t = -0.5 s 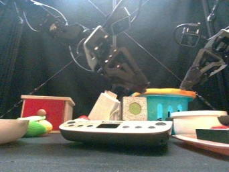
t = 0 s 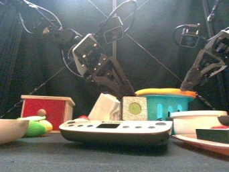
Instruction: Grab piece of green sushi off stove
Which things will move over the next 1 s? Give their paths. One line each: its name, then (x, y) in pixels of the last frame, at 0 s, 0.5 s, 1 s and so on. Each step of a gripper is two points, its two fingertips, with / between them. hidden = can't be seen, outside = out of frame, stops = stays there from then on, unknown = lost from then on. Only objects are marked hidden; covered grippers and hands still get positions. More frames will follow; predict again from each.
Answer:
left gripper: (128, 103)/(135, 98) (125, 112)/(132, 108) (126, 112)/(132, 109)

